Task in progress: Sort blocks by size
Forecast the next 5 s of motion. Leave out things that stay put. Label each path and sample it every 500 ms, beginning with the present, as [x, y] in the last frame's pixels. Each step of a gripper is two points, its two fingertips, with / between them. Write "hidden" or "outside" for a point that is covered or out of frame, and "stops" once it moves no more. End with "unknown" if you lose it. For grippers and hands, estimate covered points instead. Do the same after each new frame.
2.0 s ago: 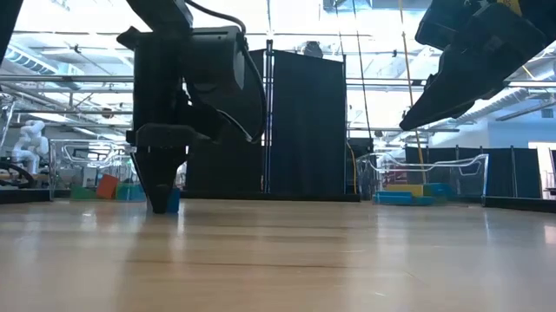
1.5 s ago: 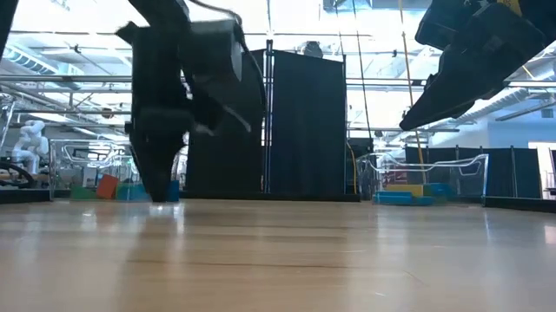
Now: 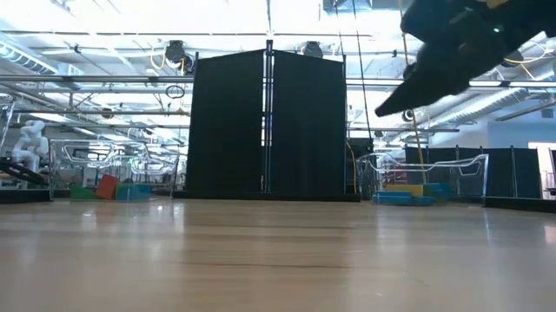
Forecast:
clear plastic bin: [3, 126] [5, 135] [7, 140] stops
robot's left gripper: outside outside outside outside outside [85, 68]/[76, 57] [141, 76]/[149, 77] [236, 55]/[246, 47] [301, 1]/outside outside outside
robot's right gripper: [384, 112]/[380, 115] [360, 102]/[358, 106] [359, 104]/[357, 108] [359, 103]/[357, 108] [357, 102]/[357, 108] [340, 64]/[342, 70] [351, 39]/[351, 39] [371, 12]/[371, 12] outside outside outside

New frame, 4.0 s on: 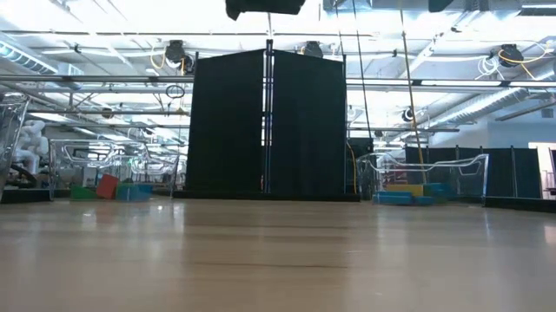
robot's left gripper: [301, 1]/outside outside outside outside [234, 40]/[233, 38] [215, 44]/[214, 41] [181, 70]/[179, 68] [167, 71]/[165, 68] [155, 75]/[154, 73] [146, 66]/[144, 64] [147, 76]/[145, 73]
robot's right gripper: outside outside outside outside [432, 26]/[432, 26] [424, 43]/[424, 43] [422, 58]/[422, 58] [414, 61]/[414, 61] [421, 55]/[421, 55] [430, 64]/[430, 64] [435, 61]/[435, 61]

